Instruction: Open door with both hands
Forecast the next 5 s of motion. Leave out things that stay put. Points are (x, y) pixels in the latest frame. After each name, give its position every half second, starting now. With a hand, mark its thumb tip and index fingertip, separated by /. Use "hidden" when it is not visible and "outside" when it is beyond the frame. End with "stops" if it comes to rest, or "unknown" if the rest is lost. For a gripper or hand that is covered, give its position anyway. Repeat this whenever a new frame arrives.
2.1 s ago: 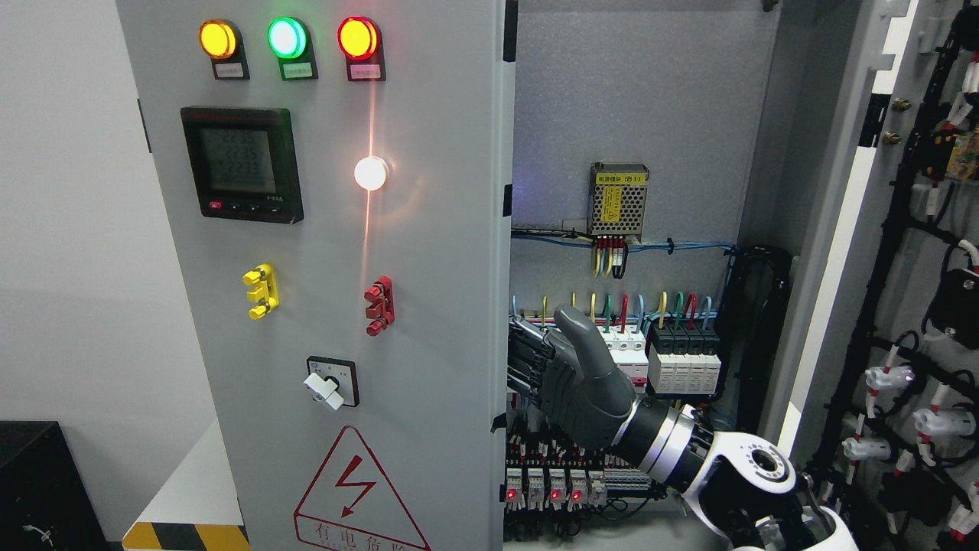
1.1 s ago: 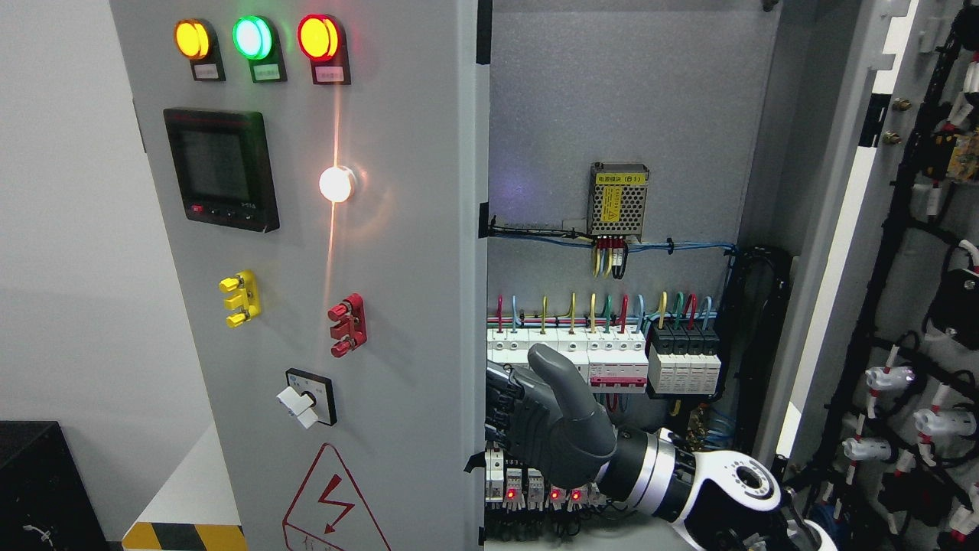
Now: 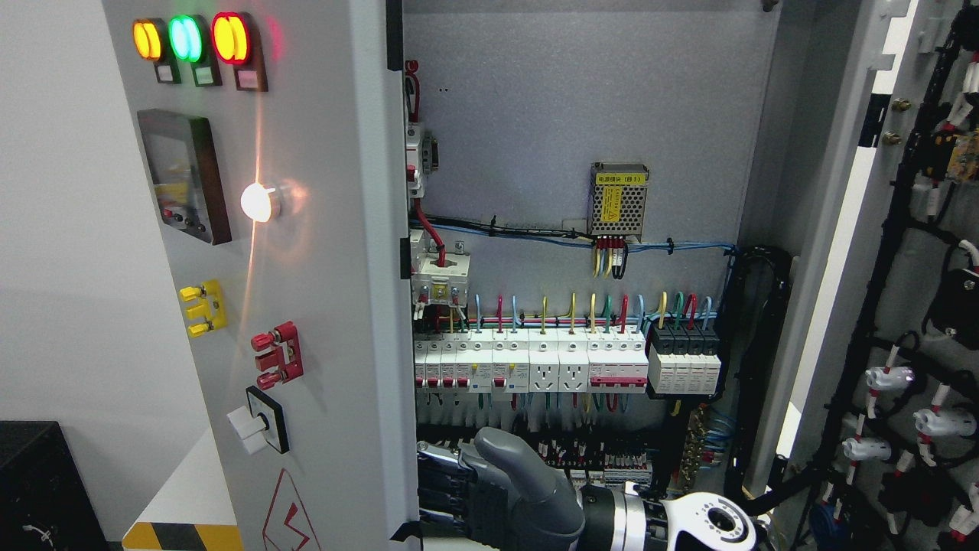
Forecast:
grey cabinet door with indicator lamps and meter: (280, 266) (258, 268) (235, 269) (198, 272) (153, 277) (112, 283) (97, 290) stops
right robot hand: (480, 436)/(411, 447) (448, 460)/(376, 472) (415, 485)/(340, 497) (366, 509)/(281, 520) (313, 532)/(216, 540) (288, 545)/(195, 549) outside outside outside (306, 527)/(228, 542) (334, 529)/(332, 543)

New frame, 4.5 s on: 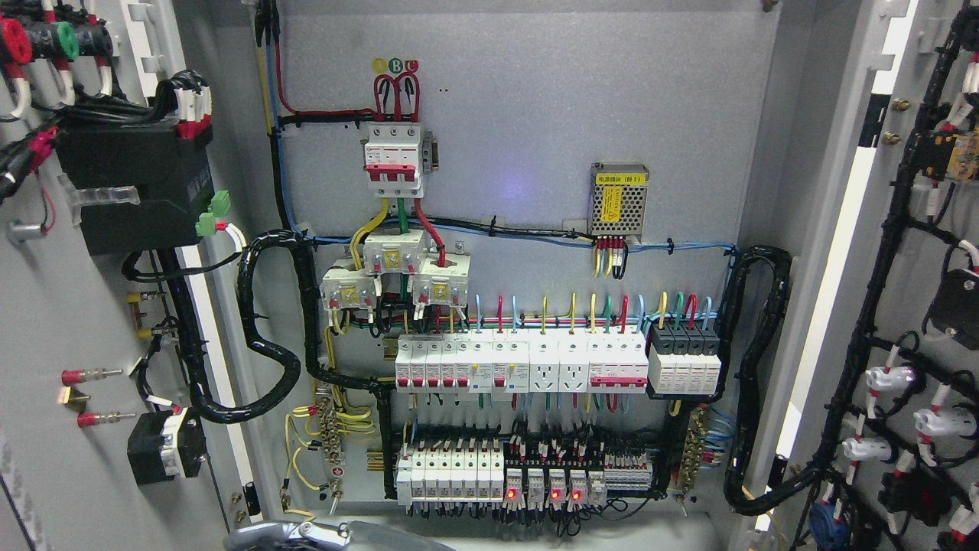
left robot hand: outside outside outside outside outside outside outside outside outside (350, 517)/(352, 537) (287, 492)/(293, 511)
right robot hand: (306, 527)/(228, 542) (334, 529)/(332, 543) (417, 522)/(428, 539) (490, 507)/(500, 544) (566, 498)/(572, 541) (638, 503)/(638, 544) (700, 504)/(693, 542) (759, 496)/(750, 519) (801, 496)/(791, 517) (841, 490)/(818, 508) (852, 488)/(835, 516)

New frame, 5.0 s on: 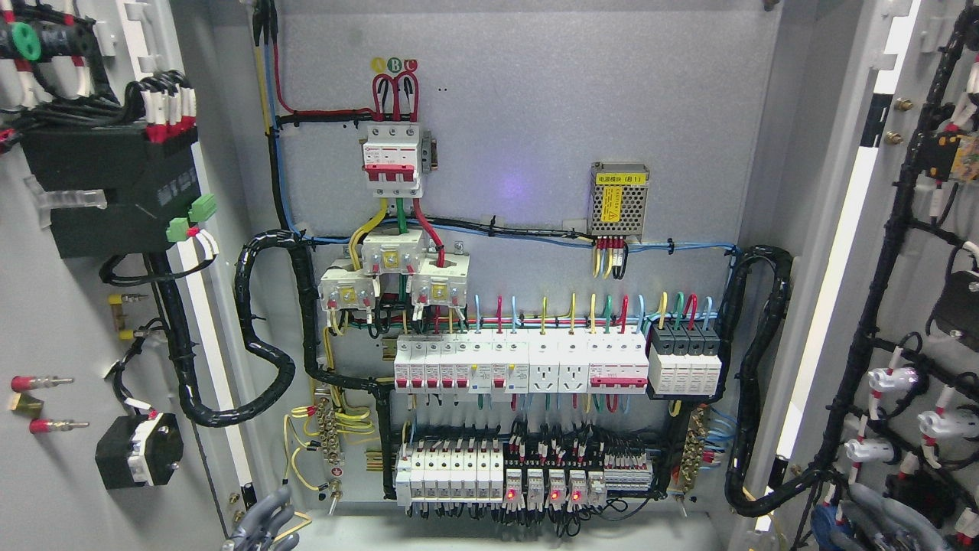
left robot hand: (286, 491)/(292, 511) (225, 473)/(233, 489) (156, 458)/(175, 466) (131, 469)/(129, 501) (76, 482)/(86, 500) (25, 481)/(53, 486) (12, 512)/(26, 523) outside outside outside outside
right robot hand: (852, 488)/(835, 516) (857, 487)/(845, 509) (864, 493)/(854, 512) (868, 500)/(858, 519) stops

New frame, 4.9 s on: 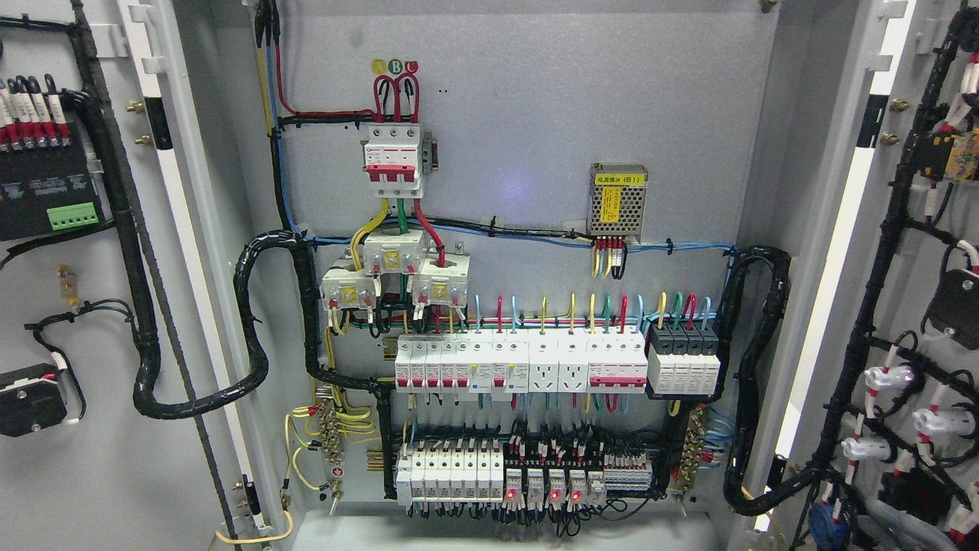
right robot hand: (869, 502)/(860, 522) (883, 504)/(873, 524) (896, 506)/(886, 525) (907, 508)/(896, 527) outside outside outside outside outside outside outside

